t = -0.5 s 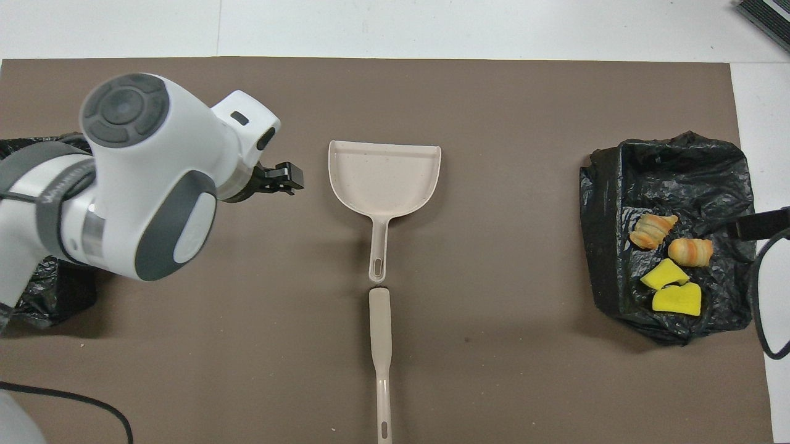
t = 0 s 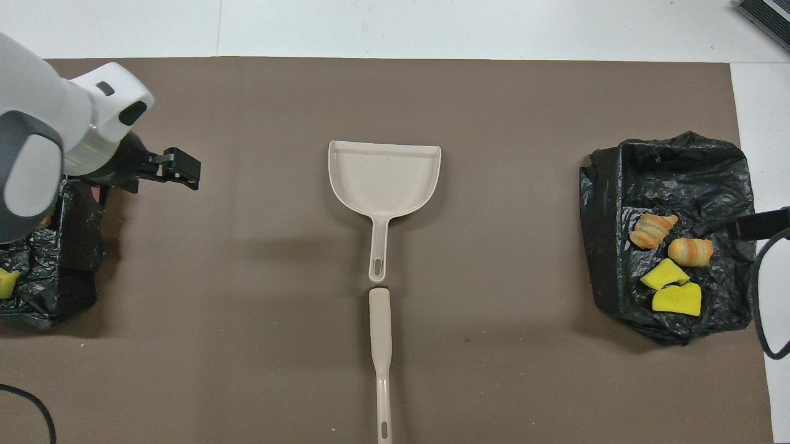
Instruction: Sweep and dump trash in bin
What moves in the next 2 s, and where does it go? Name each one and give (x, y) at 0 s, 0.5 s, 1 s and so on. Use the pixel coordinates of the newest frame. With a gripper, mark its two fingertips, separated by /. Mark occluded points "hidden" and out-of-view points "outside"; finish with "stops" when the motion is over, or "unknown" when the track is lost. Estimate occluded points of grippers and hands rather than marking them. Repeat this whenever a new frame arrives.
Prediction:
robot's left gripper: (190, 182)/(134, 185) (119, 180)/(59, 180) (108, 196)/(45, 194) (86, 229)/(19, 223) (79, 237)/(10, 232)

